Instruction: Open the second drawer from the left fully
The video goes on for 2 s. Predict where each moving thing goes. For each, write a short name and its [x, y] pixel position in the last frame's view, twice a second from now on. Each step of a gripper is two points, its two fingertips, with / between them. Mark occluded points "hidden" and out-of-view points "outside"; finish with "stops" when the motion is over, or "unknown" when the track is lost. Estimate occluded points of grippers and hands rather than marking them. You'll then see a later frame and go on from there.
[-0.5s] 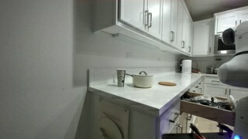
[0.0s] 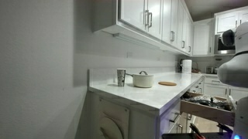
wooden utensil drawer with white front: [208, 107] [205, 107] [202, 106] stops
gripper: [245, 119]/[237, 115] [240, 117]/[233, 113] [234, 111]/[227, 107] [246, 110]/[240, 106] outside

